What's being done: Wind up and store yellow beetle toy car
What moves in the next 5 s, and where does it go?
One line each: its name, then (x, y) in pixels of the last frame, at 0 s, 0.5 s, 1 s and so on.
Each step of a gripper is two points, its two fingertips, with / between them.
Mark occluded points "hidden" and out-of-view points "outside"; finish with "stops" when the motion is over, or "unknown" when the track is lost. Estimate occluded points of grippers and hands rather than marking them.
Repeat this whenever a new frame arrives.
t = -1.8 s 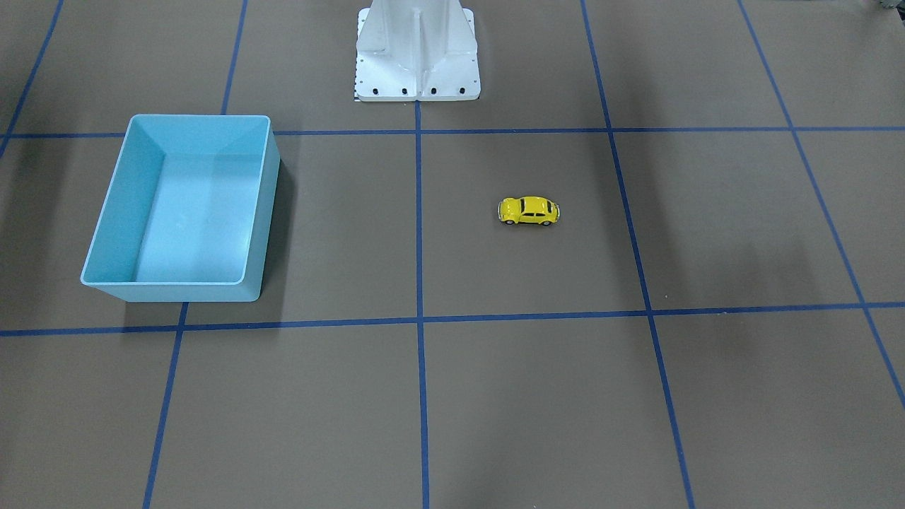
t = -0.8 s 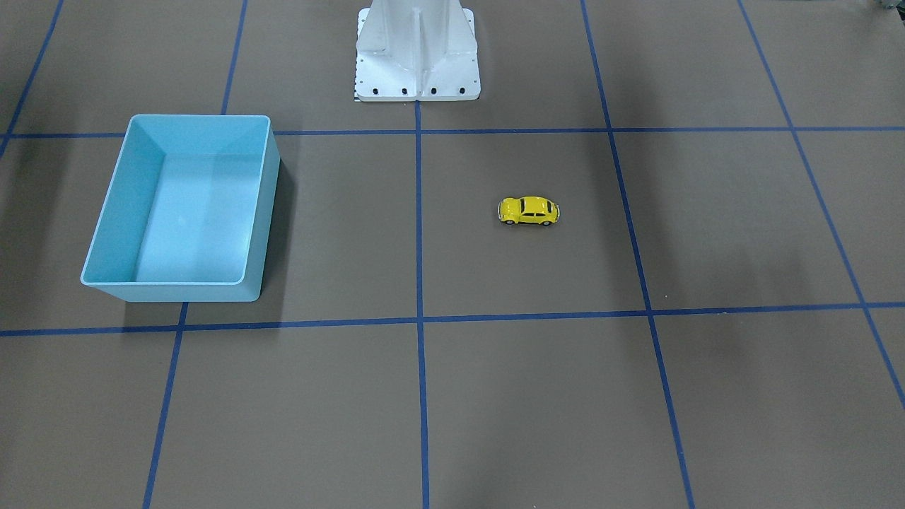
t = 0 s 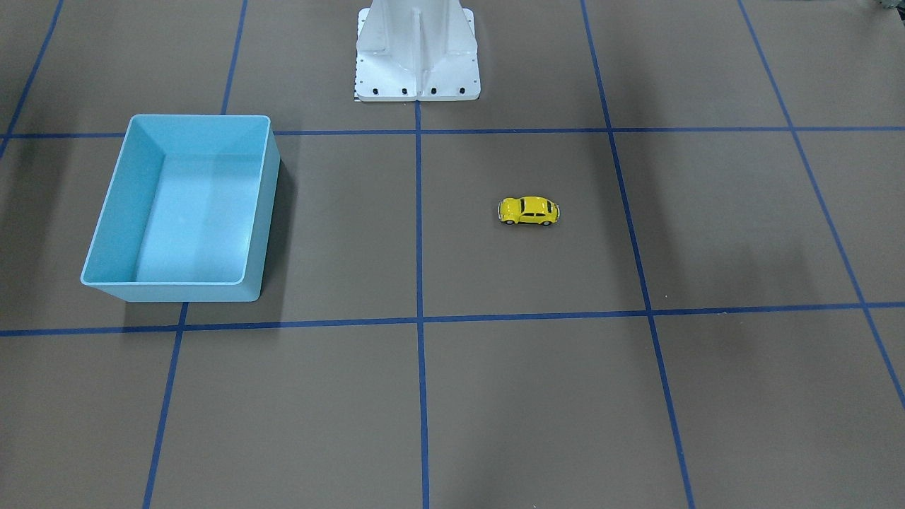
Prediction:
robot's left gripper: outside outside outside/(881, 127) (825, 149)/(775, 121) (726, 162)/(686, 129) (677, 165)/(643, 133) (654, 166)/(624, 133) (592, 210)/(582, 168) (565, 234)/(562, 190) (534, 215)/(529, 173) (518, 212)/(516, 172)

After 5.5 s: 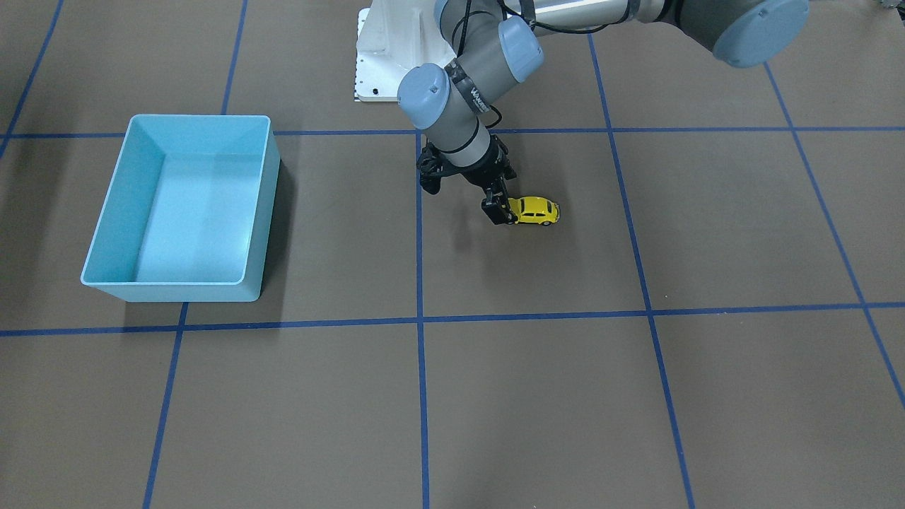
yellow beetle toy car: (529, 211) (529, 211) (529, 211) (530, 212) (531, 213) (533, 213) (538, 212) (570, 206) (586, 200) (599, 197) (610, 200)
robot's left gripper: (513, 220)/(513, 180) (510, 230)/(510, 192) (511, 233)/(512, 195) (513, 235)/(513, 199) (516, 233)/(516, 203) (516, 229)/(516, 207) (522, 227)/(520, 206) (554, 220)/(553, 198) (572, 210)/(573, 188) (587, 208)/(587, 186) (600, 212)/(599, 191)

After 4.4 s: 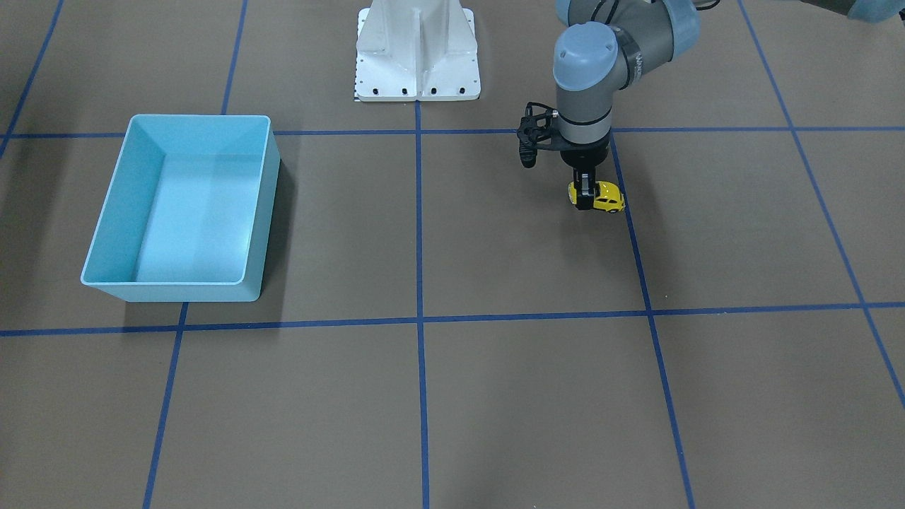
yellow beetle toy car: (597, 197) (608, 200) (619, 203) (630, 204) (642, 201) (654, 198) (663, 195) (670, 192) (633, 194) (593, 195) (553, 196)
robot's left gripper: (584, 209)/(584, 187) (598, 210)/(597, 189) (605, 216)/(605, 195) (618, 219)/(617, 198) (632, 217)/(631, 197) (643, 213)/(642, 192) (646, 207)/(645, 186) (654, 206)/(652, 185) (666, 204)/(665, 183) (682, 212)/(678, 180) (707, 215)/(698, 177)

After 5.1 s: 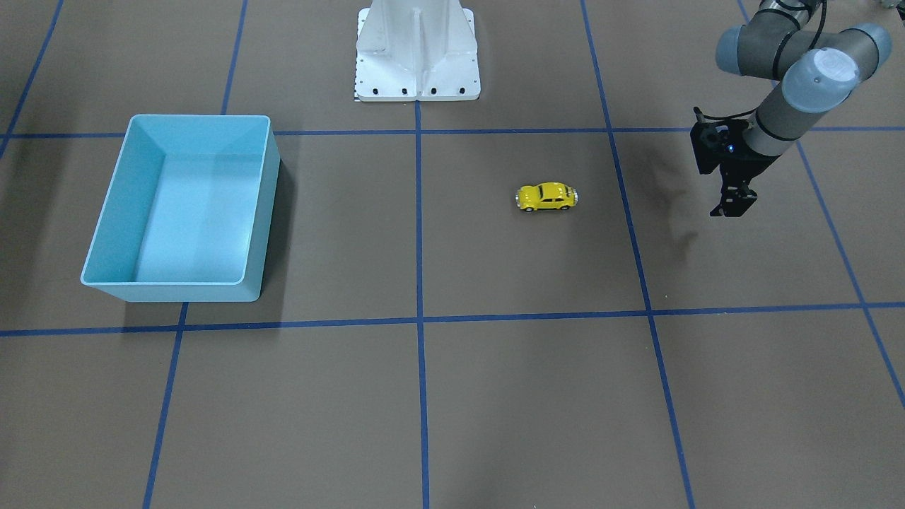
yellow beetle toy car: (546, 197) (502, 198) (458, 200) (447, 201) stops
robot's left gripper: (712, 215)/(703, 176) (754, 211)/(736, 173) (823, 184)/(782, 156) (883, 166)/(835, 149) outside/(883, 144) outside/(904, 131) outside/(899, 122) outside/(895, 114) stops
robot's right gripper: outside outside outside outside outside (222, 133)/(161, 172) (338, 133)/(312, 177) (391, 141)/(377, 182) (413, 140)/(403, 179) (430, 153)/(421, 191) (435, 175)/(430, 212)

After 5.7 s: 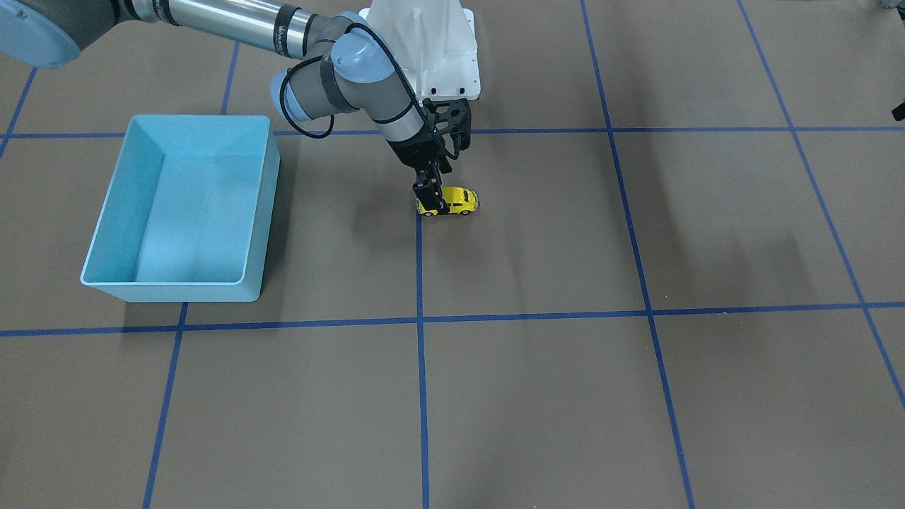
yellow beetle toy car: (447, 201) (447, 201) (447, 201) (451, 191) (455, 181) (434, 173) (308, 174) (209, 178) (212, 189) (216, 200) (218, 208)
robot's right gripper: (448, 175)/(446, 212) (450, 177)/(448, 213) (450, 182)/(448, 217) (453, 181)/(449, 215) (458, 185)/(454, 204) (459, 160)/(454, 182) (359, 159)/(349, 185) (200, 165)/(191, 191) (188, 185)/(182, 209) (221, 197)/(217, 219) (223, 197)/(219, 218)

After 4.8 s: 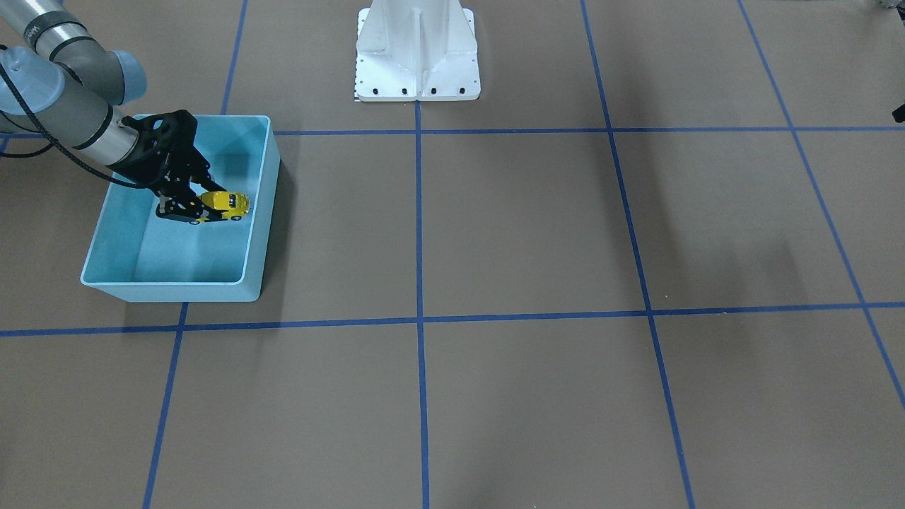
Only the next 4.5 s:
robot's right gripper: (224, 197)/(220, 218) (222, 195)/(218, 217) (218, 169)/(208, 212) (163, 127)/(126, 175) (3, 159)/outside outside outside stops

